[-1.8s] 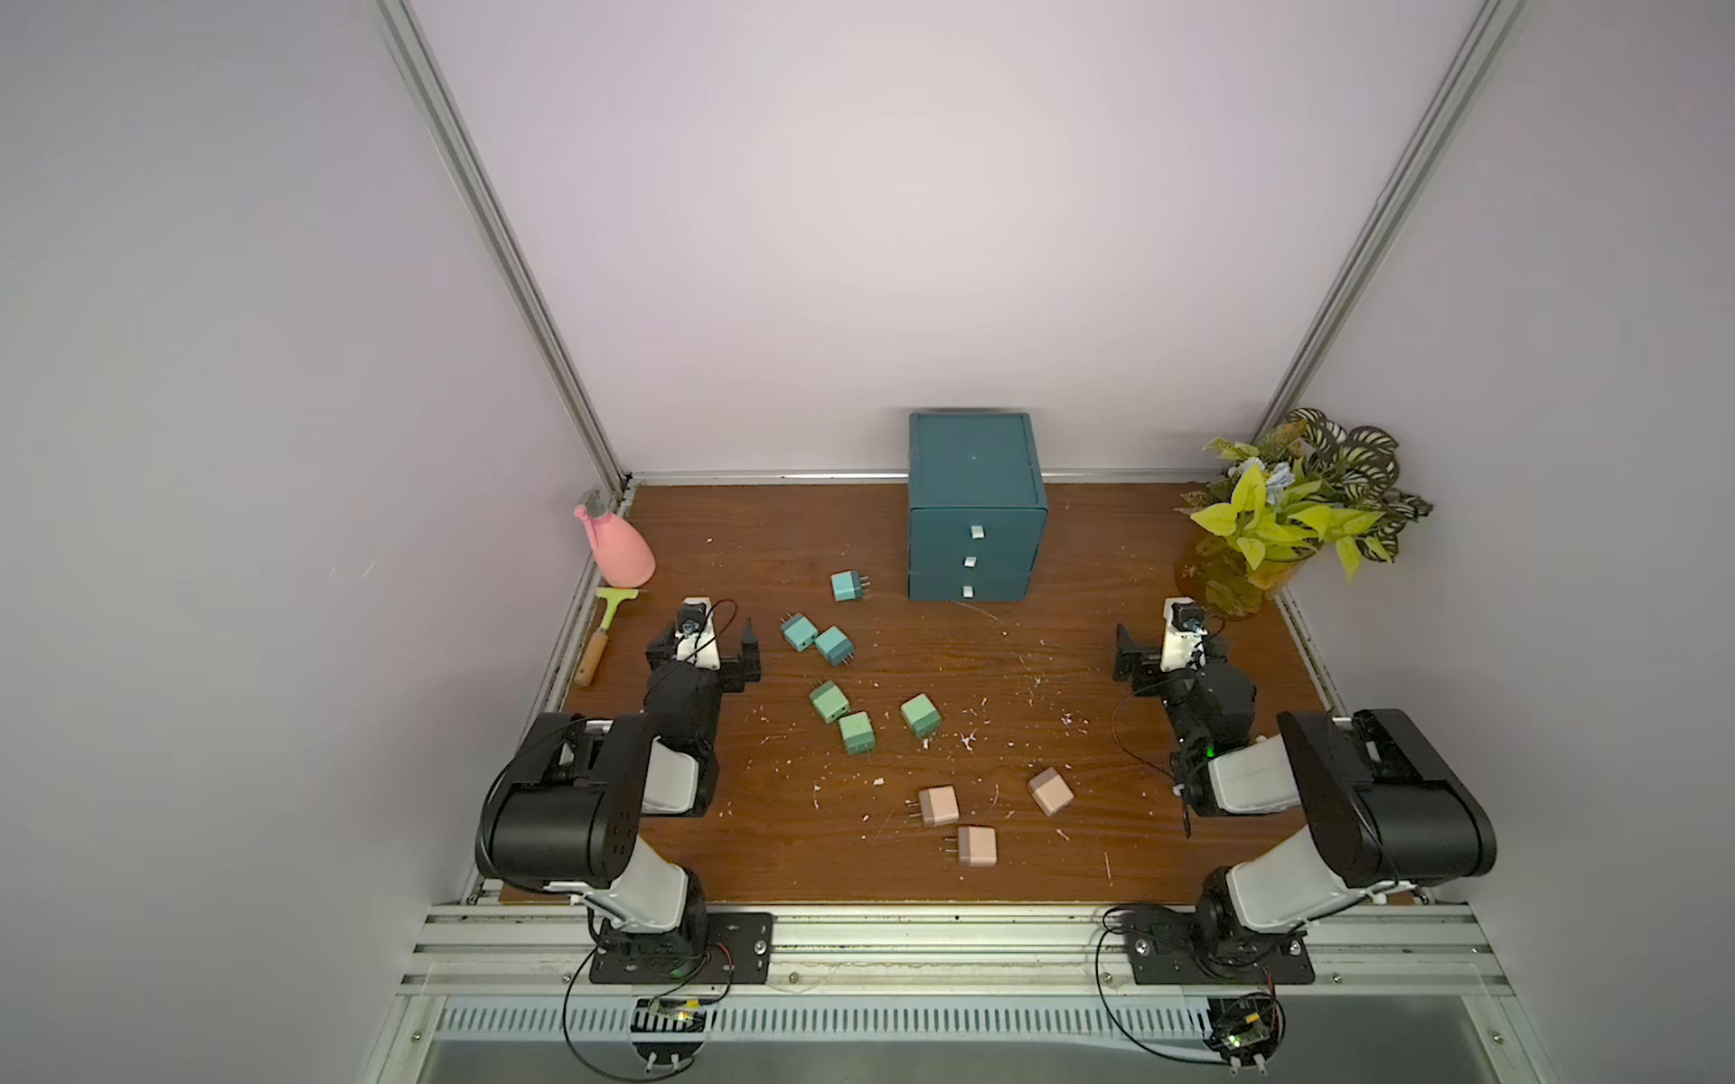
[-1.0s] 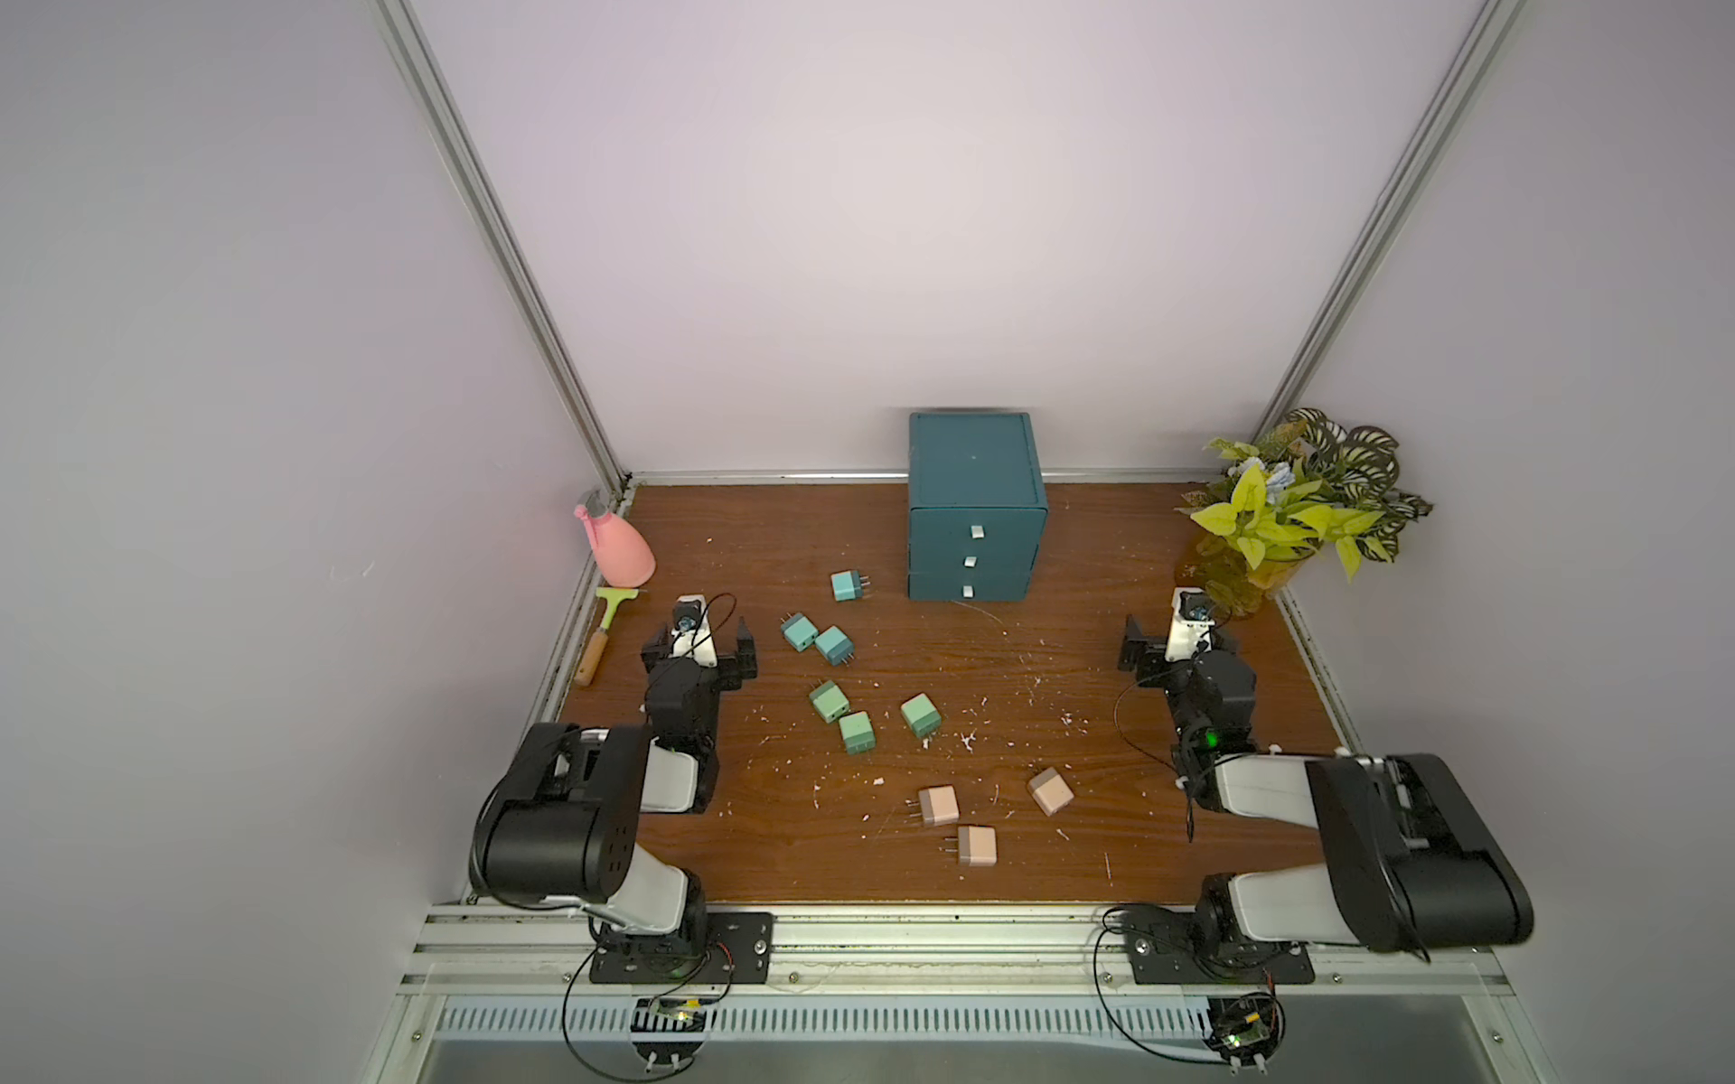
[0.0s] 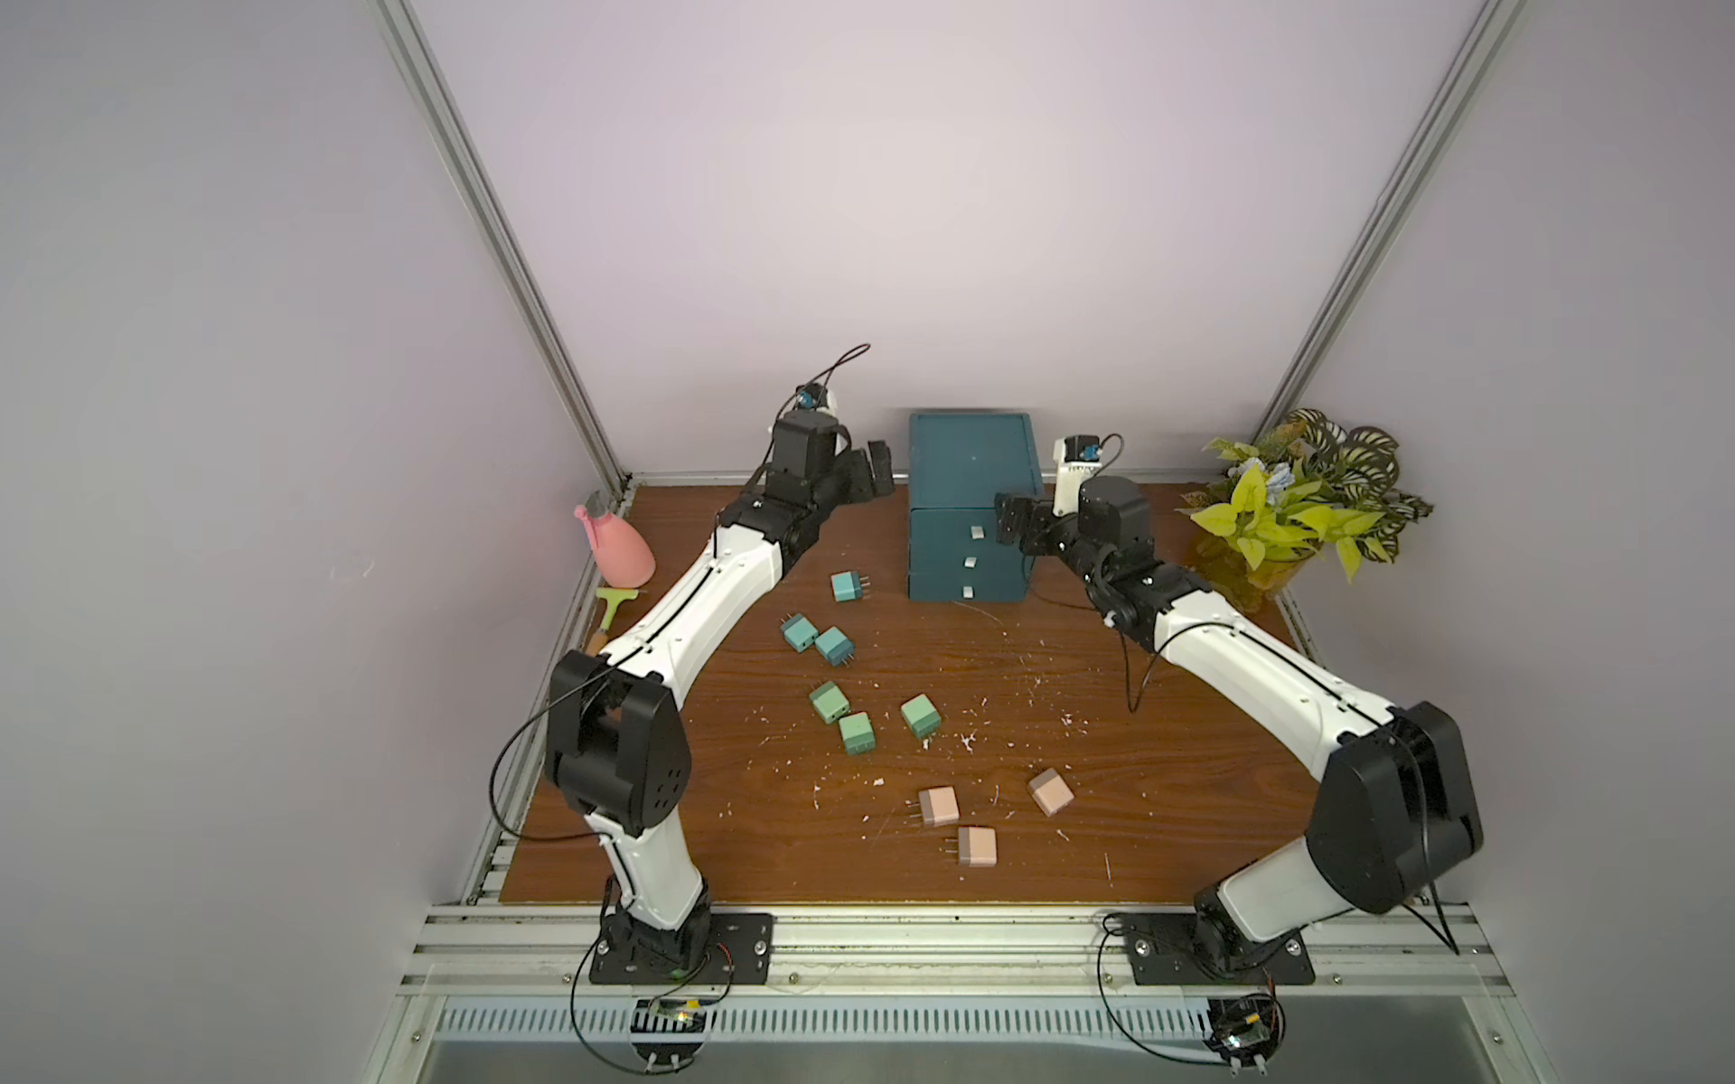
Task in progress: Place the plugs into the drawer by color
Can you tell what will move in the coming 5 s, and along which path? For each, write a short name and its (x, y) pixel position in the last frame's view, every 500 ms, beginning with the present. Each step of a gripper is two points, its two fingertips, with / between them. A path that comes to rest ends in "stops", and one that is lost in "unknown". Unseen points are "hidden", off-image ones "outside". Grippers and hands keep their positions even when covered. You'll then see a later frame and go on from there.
robot's left gripper: (824, 463)/(884, 451) (889, 489)/(929, 479) (922, 496)/(949, 491) (923, 492)/(952, 486) (941, 498)/(975, 491) (928, 483)/(969, 477) (905, 449)/(945, 441) (910, 464)/(949, 457) stops
robot's right gripper: (1001, 494)/(1062, 496) (1028, 466)/(1070, 474) (1032, 471)/(1041, 473) (1020, 444)/(1030, 446) (1033, 392)/(1054, 395) (1055, 515)/(1069, 522) (1037, 514)/(1043, 523) (1027, 501)/(1031, 512) (1012, 510)/(1016, 521) (1014, 511)/(1015, 511) (1022, 522)/(1022, 522)

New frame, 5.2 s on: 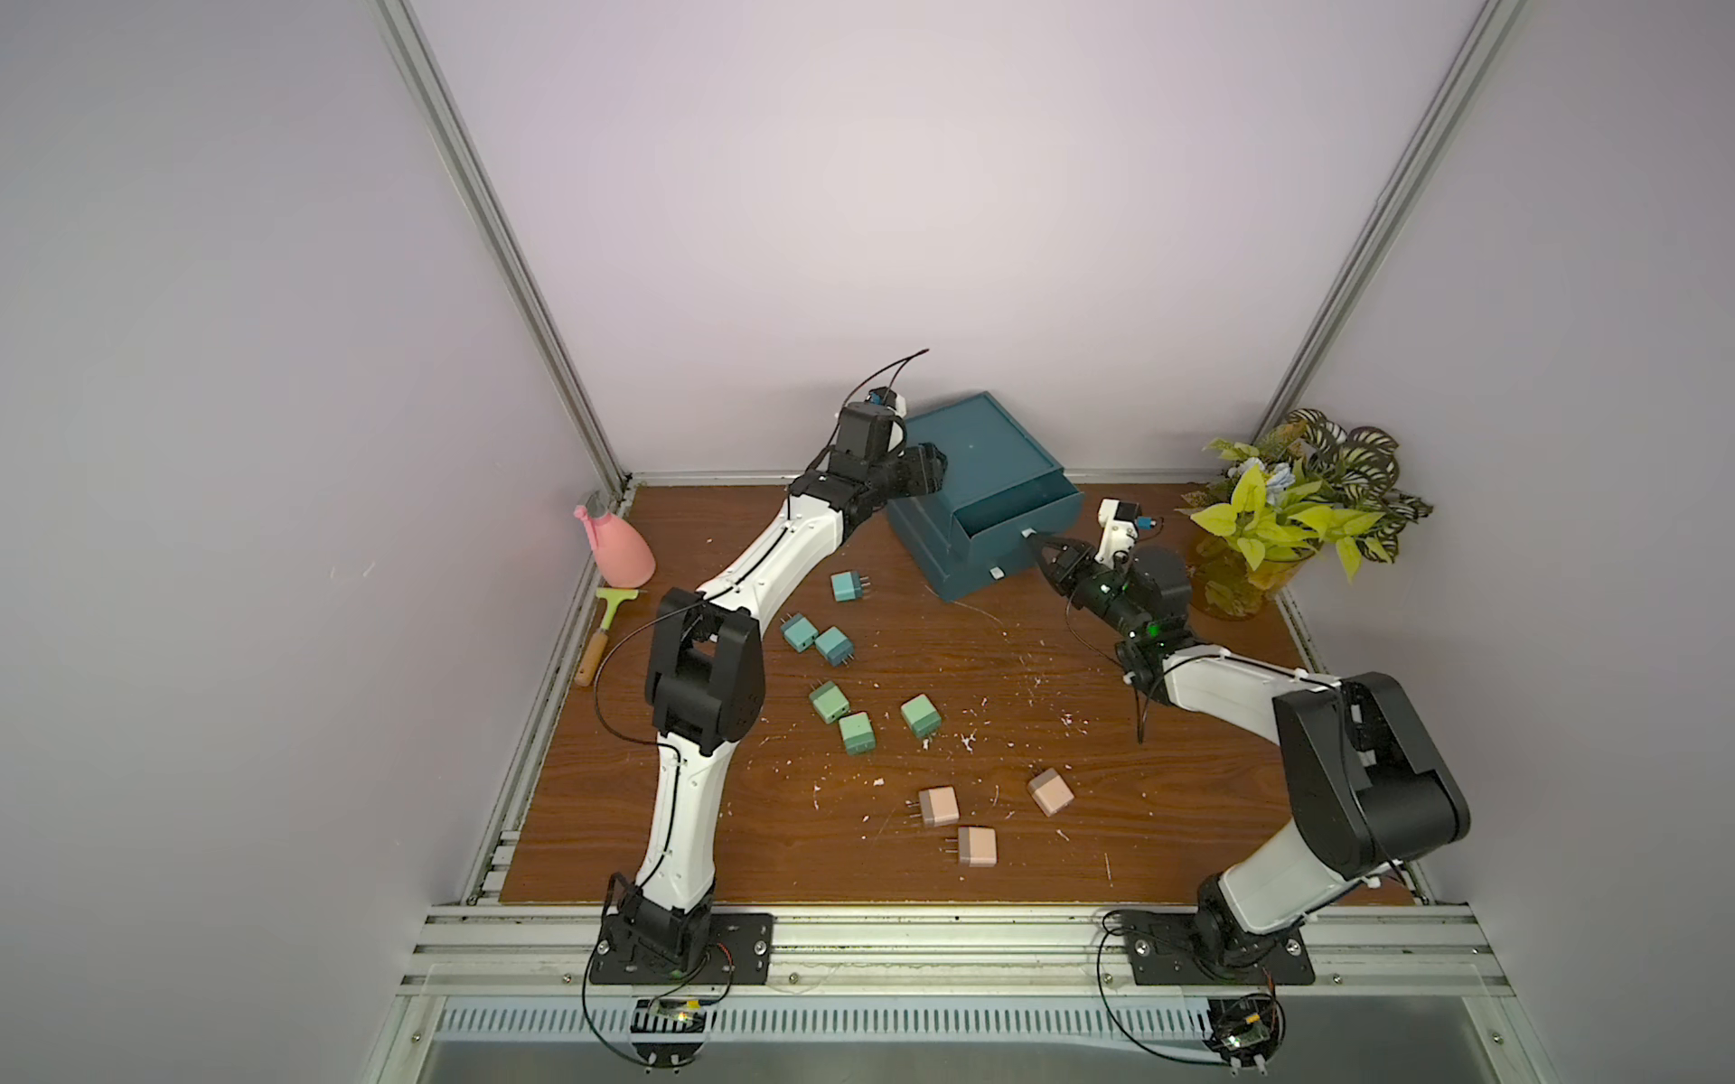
robot's left gripper: (909, 466)/(943, 459) (909, 467)/(944, 460) (907, 470)/(946, 462) (882, 469)/(926, 466) (852, 551)/(883, 574) (834, 563)/(867, 585) (843, 576)/(874, 598) (850, 583)/(872, 598) (852, 591)/(870, 602) (855, 592)/(869, 600) (879, 538)/(896, 547)
robot's right gripper: (1029, 538)/(1029, 538) (1041, 566)/(1041, 566) (1042, 564)/(1051, 569) (1020, 596)/(1034, 597) (1029, 590)/(1045, 588) (1028, 601)/(1046, 599) (1028, 602)/(1045, 599) (1028, 601)/(1045, 599) (1031, 601)/(1048, 599) (1033, 601)/(1050, 599) (1053, 593)/(1072, 591)

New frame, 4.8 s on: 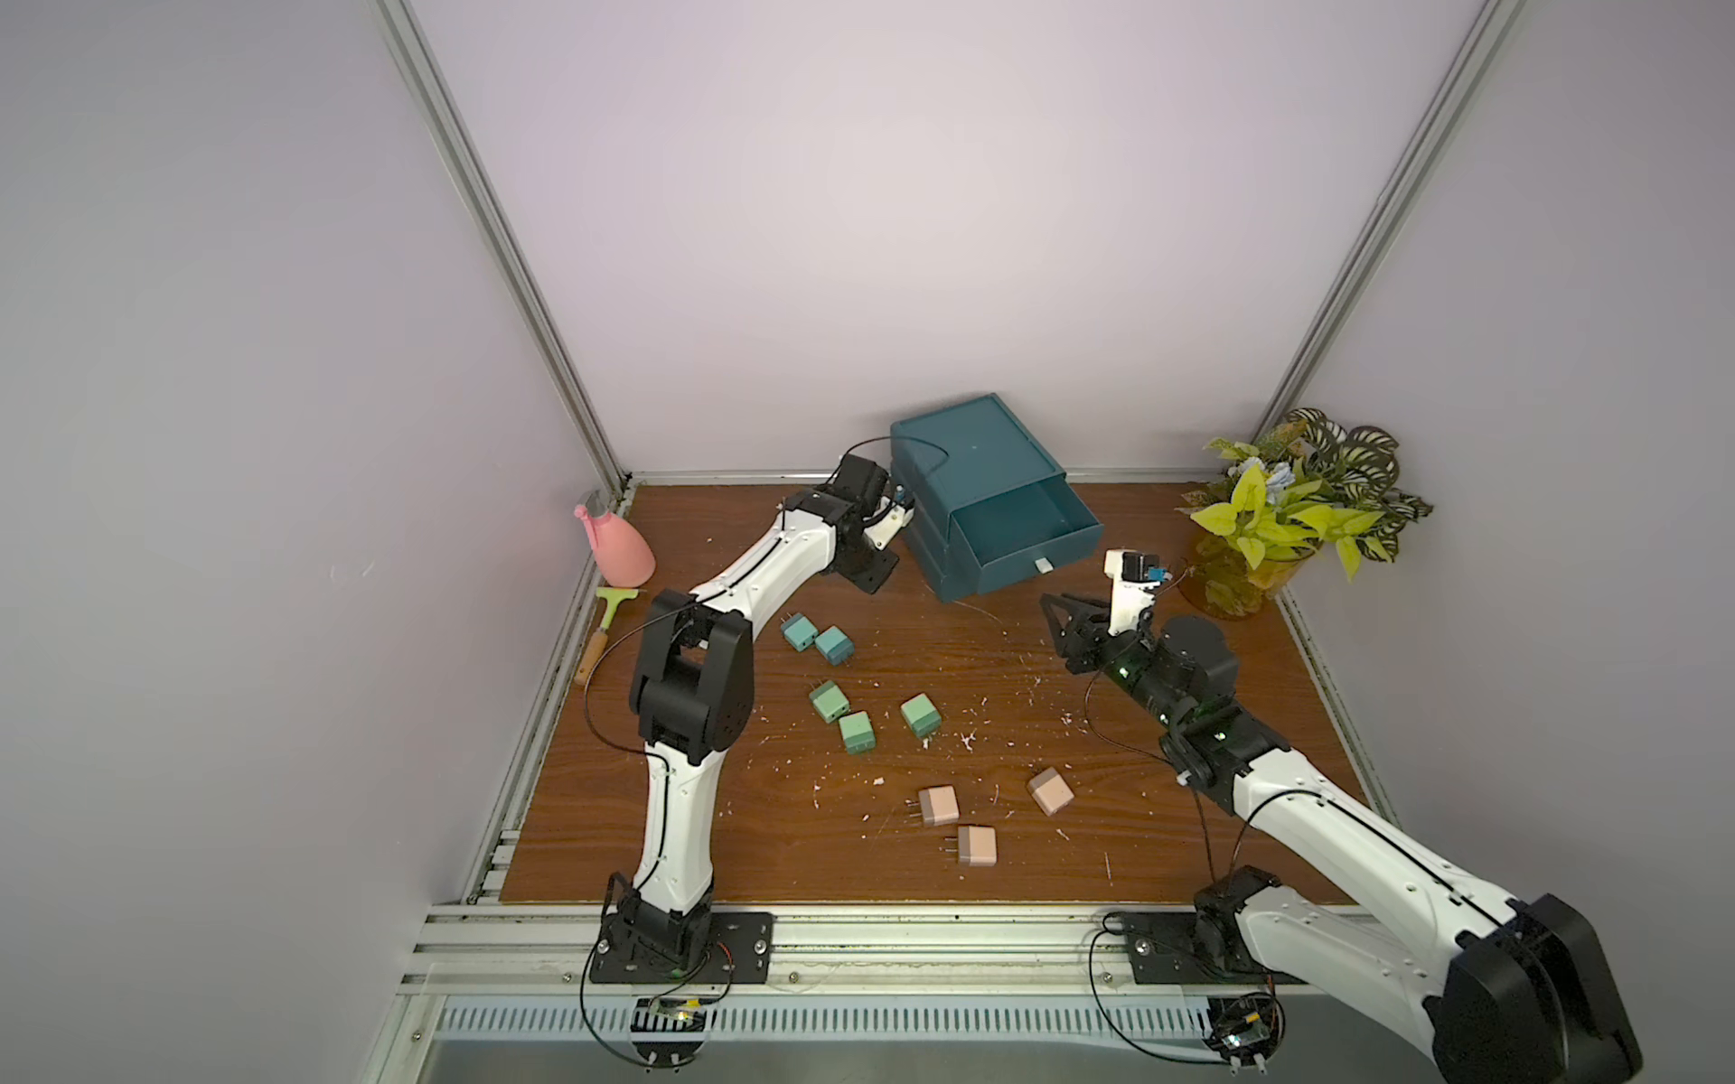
robot's left gripper: (871, 568)/(886, 577) (909, 511)/(927, 521) (1009, 500)/(1026, 513) (1017, 511)/(1032, 525) (1018, 521)/(1032, 535) (1017, 512)/(1040, 535) (989, 475)/(1020, 491) (896, 474)/(927, 478) (813, 529)/(847, 524) (775, 606)/(810, 588) (779, 621)/(812, 599)

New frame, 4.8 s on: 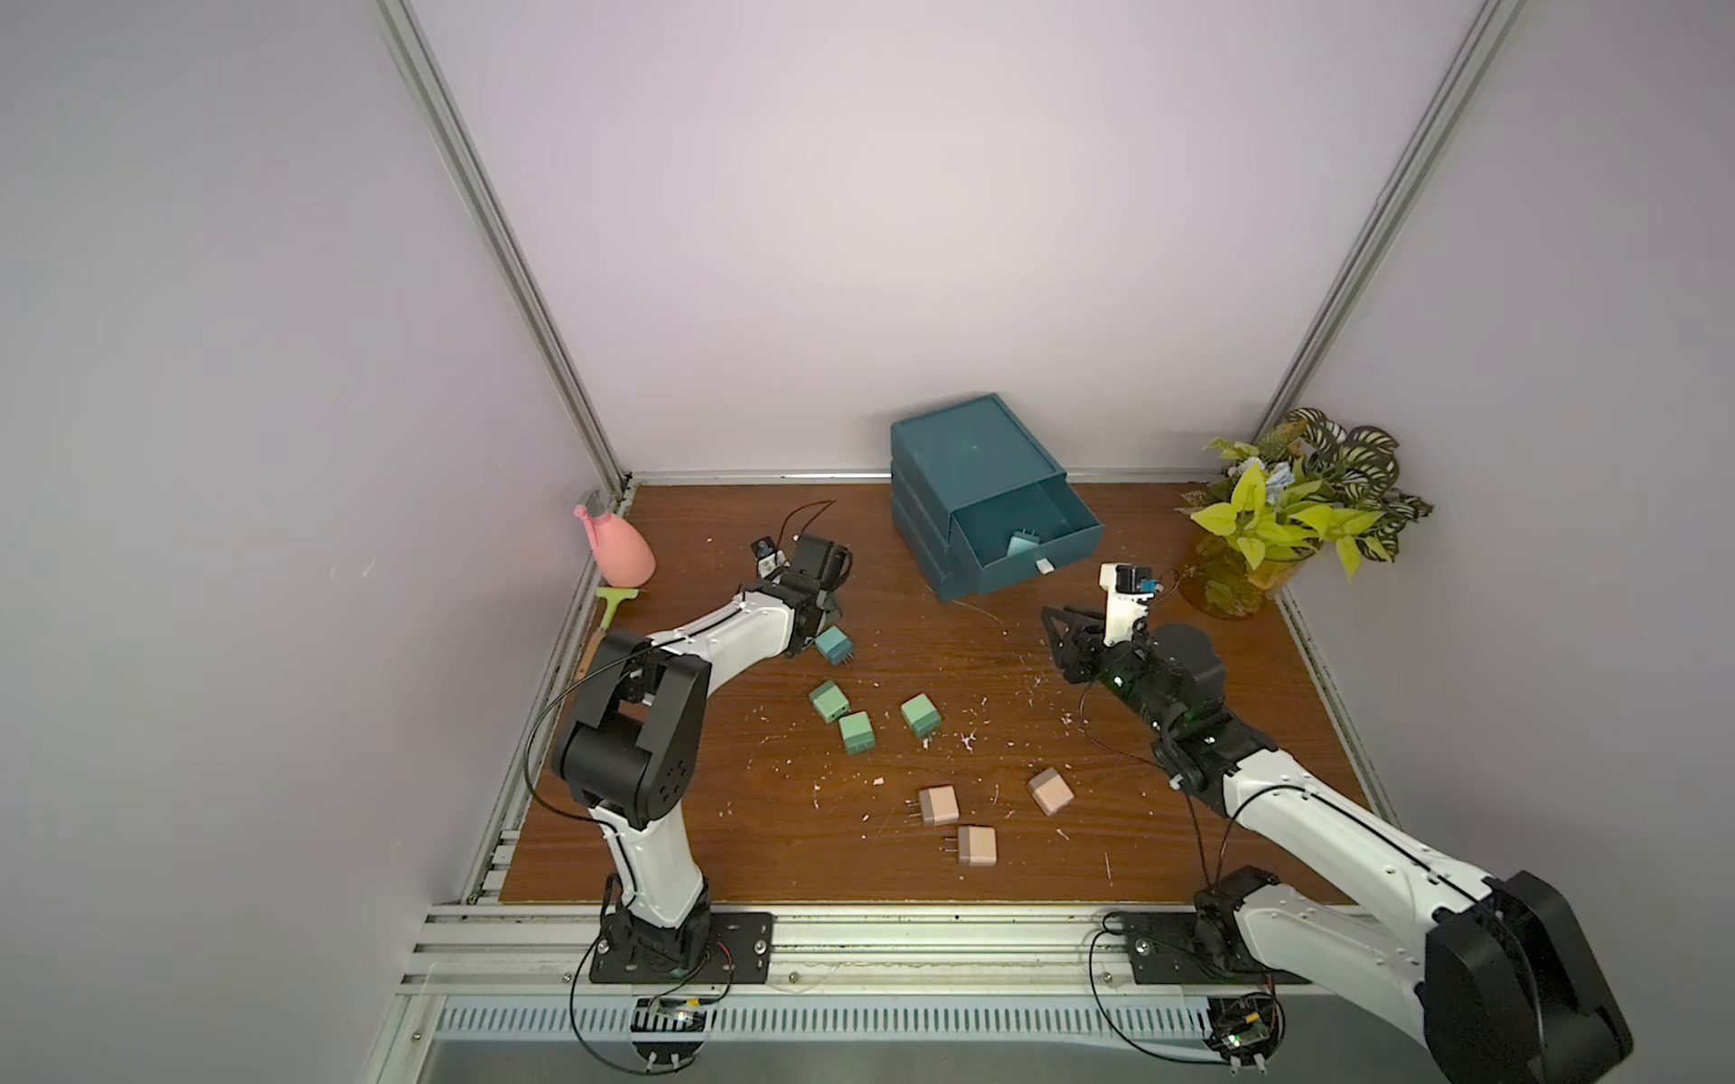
robot's left gripper: (778, 624)/(815, 601) (781, 627)/(811, 607) (785, 634)/(809, 618) (788, 633)/(806, 621) (790, 630)/(805, 621) (795, 602)/(811, 594) (874, 514)/(893, 509) (996, 506)/(1016, 507) (1000, 531)/(1028, 536) (987, 501)/(1033, 509) (888, 455)/(931, 452)

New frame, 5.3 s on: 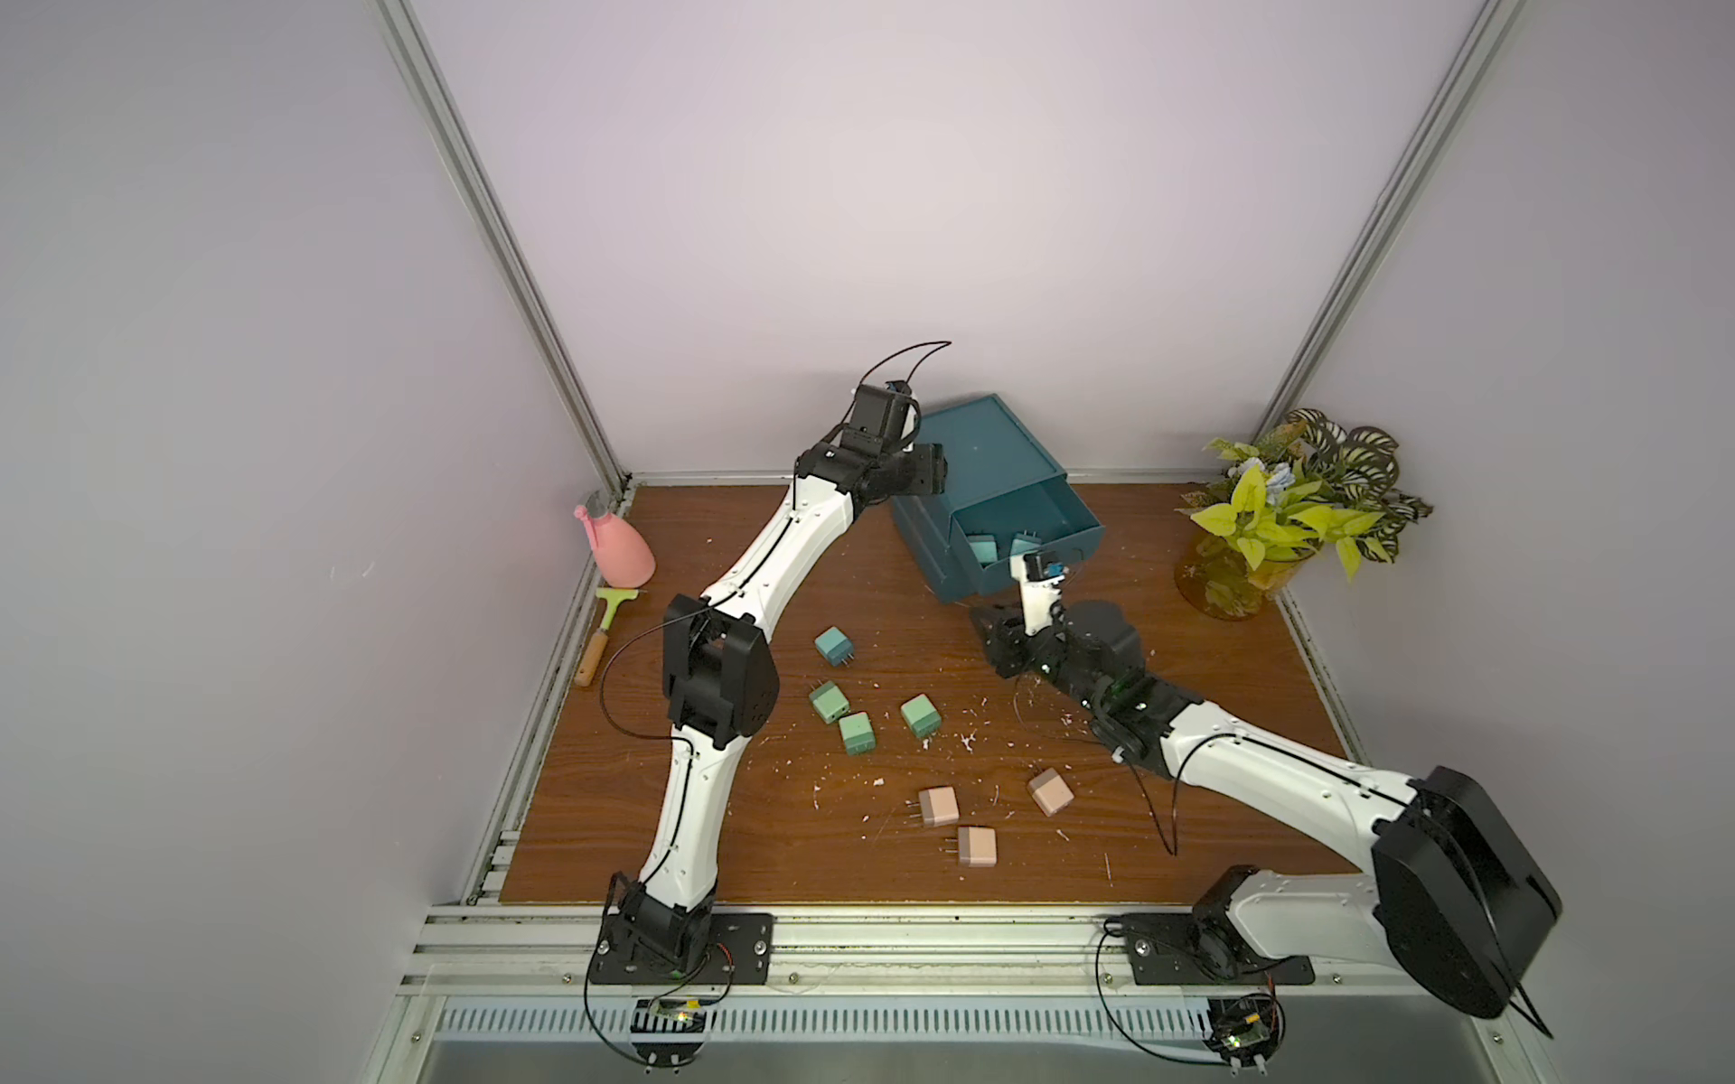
blue plug: (832, 645) (832, 645) (832, 645) (835, 645) (971, 516) (995, 510) hidden (1003, 528) (1001, 527) (993, 520) (984, 514)
robot's left gripper: (904, 469)/(944, 466) (887, 466)/(927, 462) (873, 465)/(915, 462) (871, 466)/(914, 463) (856, 428)/(903, 423) (879, 444)/(925, 440) (889, 450)/(934, 447) (896, 461)/(938, 458) stops
robot's right gripper: (970, 610)/(993, 602) (831, 644)/(855, 629) (816, 656)/(840, 638) (828, 654)/(848, 639) (951, 508)/(979, 499) (983, 522)/(1009, 515) (981, 521)/(1017, 510) (1044, 560)/(1085, 550) (1036, 587)/(1076, 579) (1016, 564)/(1057, 555) (1000, 545)/(1040, 536)

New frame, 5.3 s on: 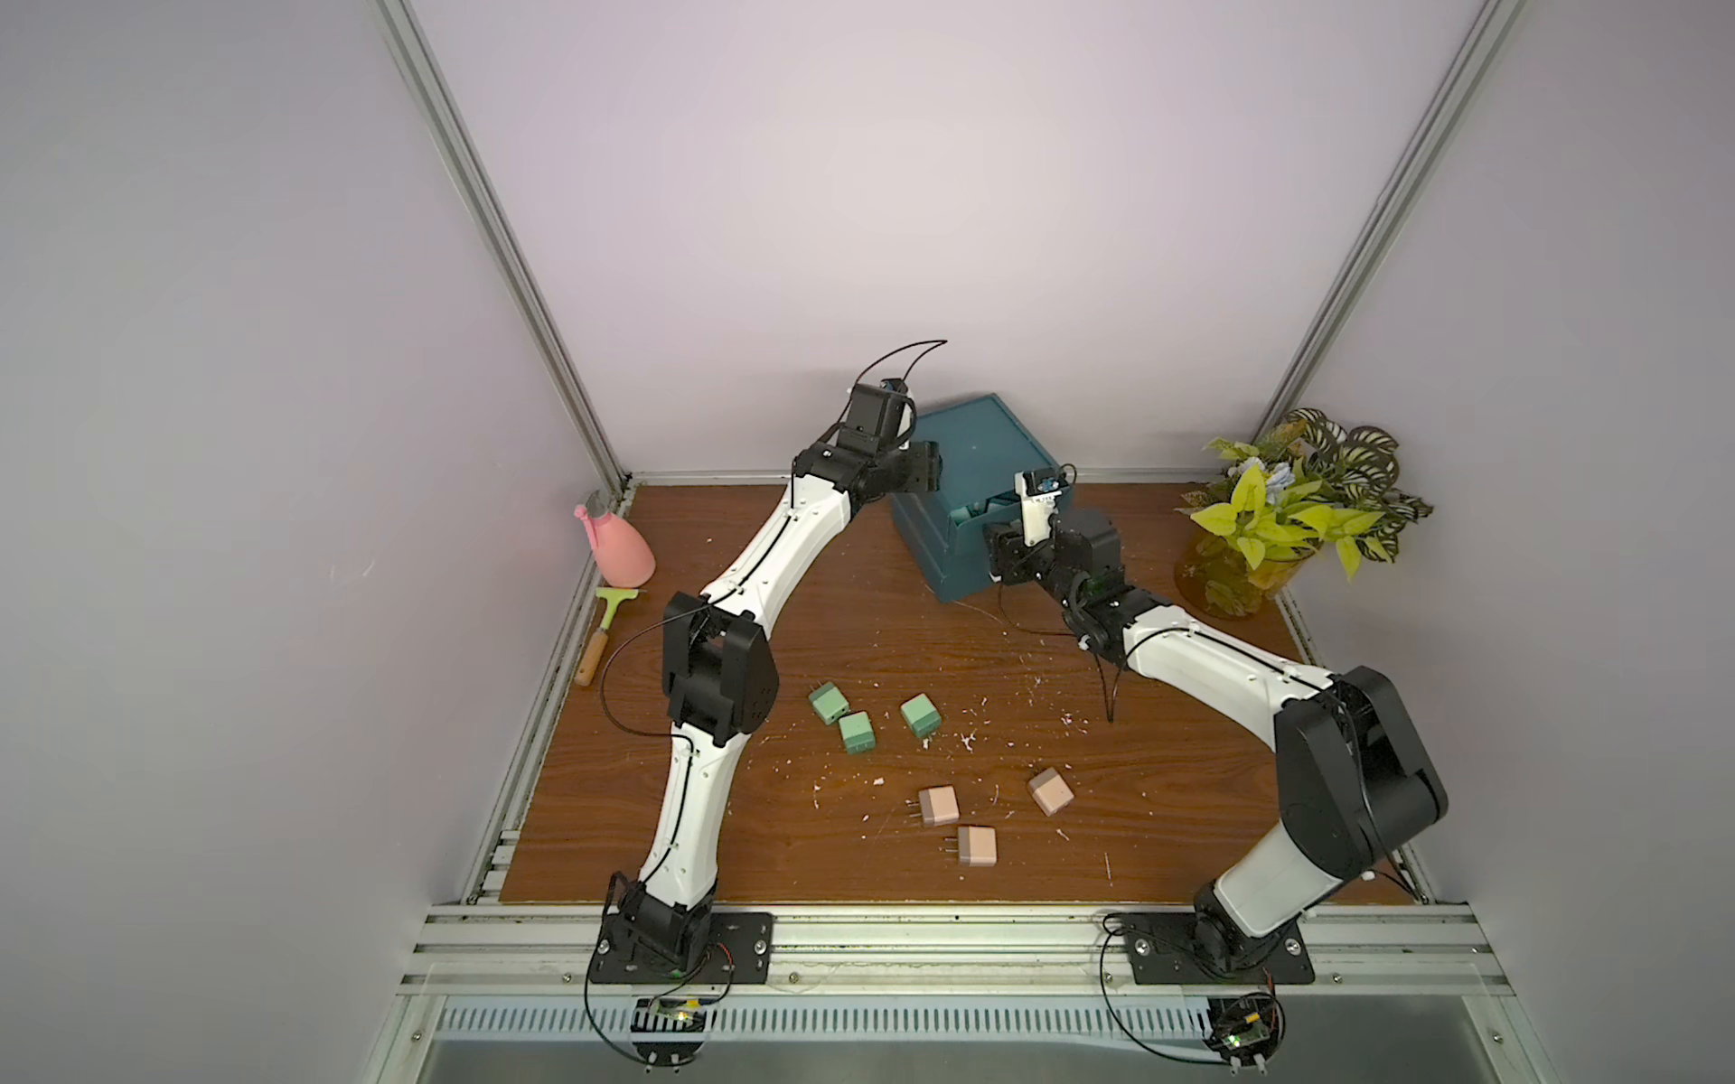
robot's right gripper: (985, 526)/(1022, 517) (972, 510)/(1009, 502) (1017, 455)/(1059, 449) (1025, 438)/(1060, 440) (1020, 463)/(1049, 467) (995, 474)/(1023, 476) (1046, 519)/(1070, 524) (990, 568)/(1000, 577) (974, 553)/(980, 563) (960, 554)/(964, 563) (961, 559)/(962, 560)

